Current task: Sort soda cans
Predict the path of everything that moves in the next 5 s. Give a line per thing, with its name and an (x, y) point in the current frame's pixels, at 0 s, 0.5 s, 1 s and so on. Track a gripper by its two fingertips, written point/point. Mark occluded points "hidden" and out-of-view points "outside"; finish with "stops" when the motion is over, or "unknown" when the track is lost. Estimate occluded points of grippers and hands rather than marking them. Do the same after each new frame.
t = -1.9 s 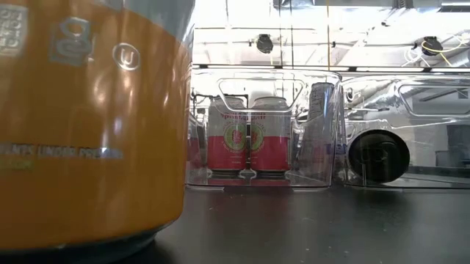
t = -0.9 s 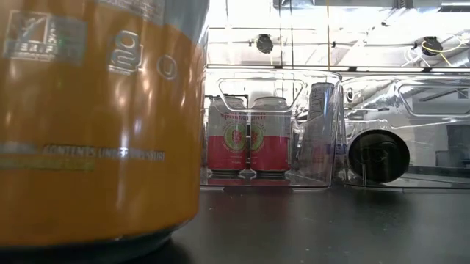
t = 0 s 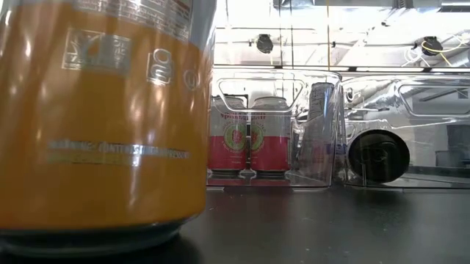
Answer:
orange and white soda can: (101, 106) (129, 47) (145, 8) (176, 3) (191, 0) (176, 10) (155, 22) (144, 50) (161, 117) (170, 132) (173, 129)
orange and white soda can: hidden hidden (129, 134) (129, 134) (129, 134) (129, 134) (129, 134) (129, 134) (130, 134) (138, 136) (139, 136)
clear plastic bin: hidden hidden (88, 125) (88, 125) (88, 125) (88, 125) (88, 125) (88, 125) (91, 125) (104, 128) (108, 129)
left gripper: outside outside outside outside outside outside outside (137, 26)/(153, 28) (155, 97)/(170, 95) (173, 116)/(185, 112) (159, 116)/(189, 112)

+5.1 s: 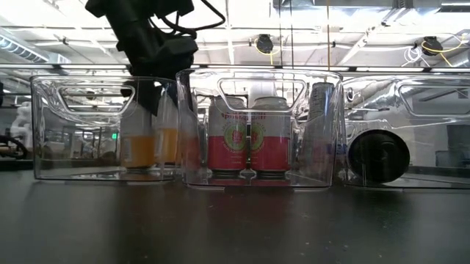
left gripper: (156, 116)/(190, 111) (157, 117)/(194, 113) (158, 121)/(195, 116) (159, 121)/(196, 116) (160, 121)/(196, 115) (164, 115)/(200, 109) (166, 91)/(197, 85) (164, 52)/(186, 38) (151, 17)/(166, 5) (142, 6)/(147, 0) (116, 22)/(114, 7)

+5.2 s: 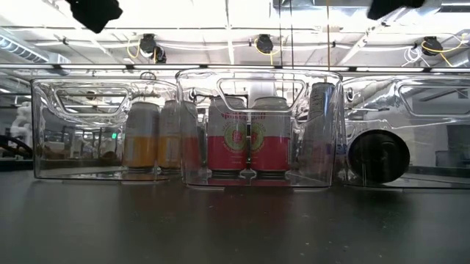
white and blue slim can: (379, 156) (379, 156) (379, 156) (379, 156) (379, 156) (379, 156) (379, 156) (379, 156) (379, 156) (382, 156) (384, 148)
left gripper: (98, 33)/(95, 11) (78, 44)/(52, 16) (73, 52)/(34, 20) (92, 54)/(55, 26) (110, 57)/(76, 31) (121, 59)/(87, 35) (121, 60)/(86, 37) stops
right gripper: (370, 18)/(397, 0) (330, 32)/(350, 7) (309, 43)/(326, 15) (319, 48)/(337, 25) (329, 54)/(347, 35) (339, 61)/(364, 46) (349, 71)/(389, 57) (357, 83)/(411, 74) (354, 106)/(417, 109) (349, 133)/(410, 137) (349, 152)/(408, 150)

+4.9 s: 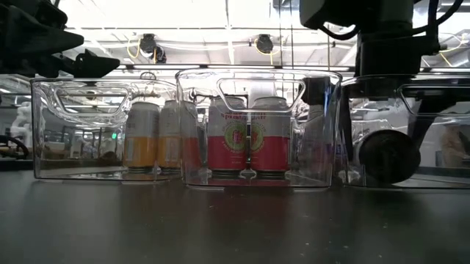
white and blue slim can: (388, 156) (370, 117) (364, 75) (360, 58) (359, 54) (370, 61) (376, 75) (374, 95) (372, 115) (371, 122) (369, 130)
clear plastic bin: (404, 132) (401, 131) (400, 131) (399, 131) (399, 131) (399, 131) (399, 131) (399, 131) (399, 131) (396, 132) (391, 133)
right gripper: (350, 161)/(411, 157) (346, 118)/(396, 122) (339, 64)/(380, 69) (345, 46)/(355, 40) (353, 40)/(335, 25) (366, 43)/(349, 30) (370, 58)/(357, 47) (365, 78)/(356, 70) (360, 99)/(355, 93) (357, 103)/(355, 98) (354, 109)/(355, 105)

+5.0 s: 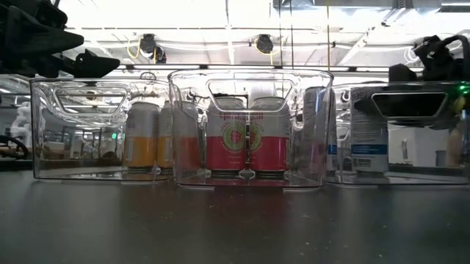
right gripper: (354, 109)/(355, 105) (347, 92)/(349, 98) (345, 86)/(353, 92) (347, 67)/(363, 62) (350, 43)/(375, 26) (349, 7)/(375, 0) (364, 17)/(393, 0) (379, 27)/(411, 0) (387, 22)/(421, 0) (388, 9)/(425, 0) (386, 28)/(426, 4)

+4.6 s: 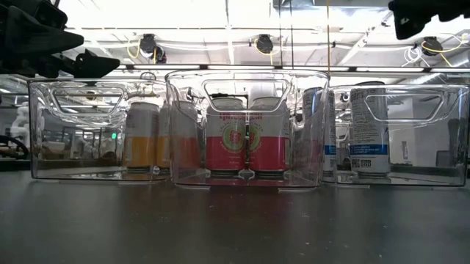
right gripper: (389, 6)/(426, 0) (386, 33)/(426, 5) (381, 53)/(422, 18) (378, 59)/(420, 25) stops

